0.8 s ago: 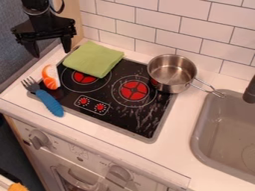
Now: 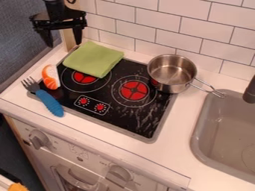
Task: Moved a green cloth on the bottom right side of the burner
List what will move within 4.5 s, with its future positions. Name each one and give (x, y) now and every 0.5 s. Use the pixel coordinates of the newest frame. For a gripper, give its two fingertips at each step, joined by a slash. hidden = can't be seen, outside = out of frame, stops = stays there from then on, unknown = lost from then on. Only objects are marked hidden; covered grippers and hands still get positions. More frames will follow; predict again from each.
green cloth: (94, 59) (94, 59) (95, 63) (100, 71) (104, 79) (109, 89) (116, 100) (122, 110) stops
black robot gripper: (51, 47)/(78, 44) (65, 53)/(90, 51) (75, 59)/(100, 59) (79, 69)/(105, 69) (84, 78)/(110, 78) (91, 89)/(118, 92) (100, 103)/(128, 109) (108, 117)/(137, 126) (110, 102)/(141, 111) (111, 79)/(142, 88)

